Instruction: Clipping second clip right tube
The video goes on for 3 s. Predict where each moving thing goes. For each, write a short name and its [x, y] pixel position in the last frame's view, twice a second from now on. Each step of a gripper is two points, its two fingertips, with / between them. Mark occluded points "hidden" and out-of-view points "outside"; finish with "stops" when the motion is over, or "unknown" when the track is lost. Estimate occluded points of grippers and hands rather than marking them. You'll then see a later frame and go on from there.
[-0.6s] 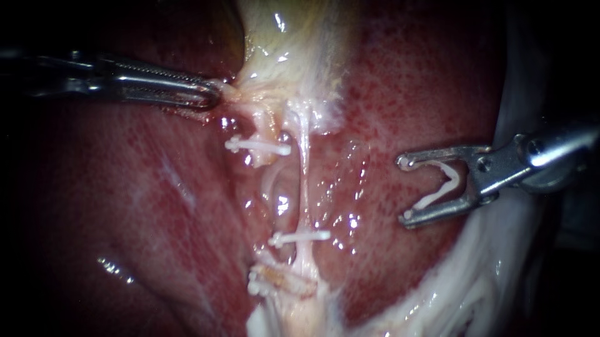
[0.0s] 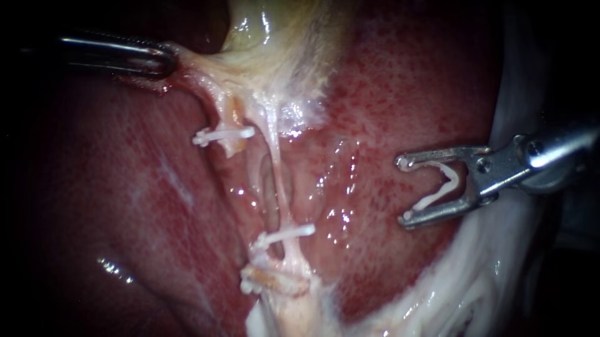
white surgical clip: [433, 186] [387, 194] [334, 200] [289, 218] [287, 223] stops
right gripper: [398, 162]/[402, 222] [353, 174]/[352, 227] [303, 184]/[297, 230] [258, 204]/[257, 243] [251, 213]/[255, 248] [252, 222]/[255, 242] [249, 225]/[252, 232]

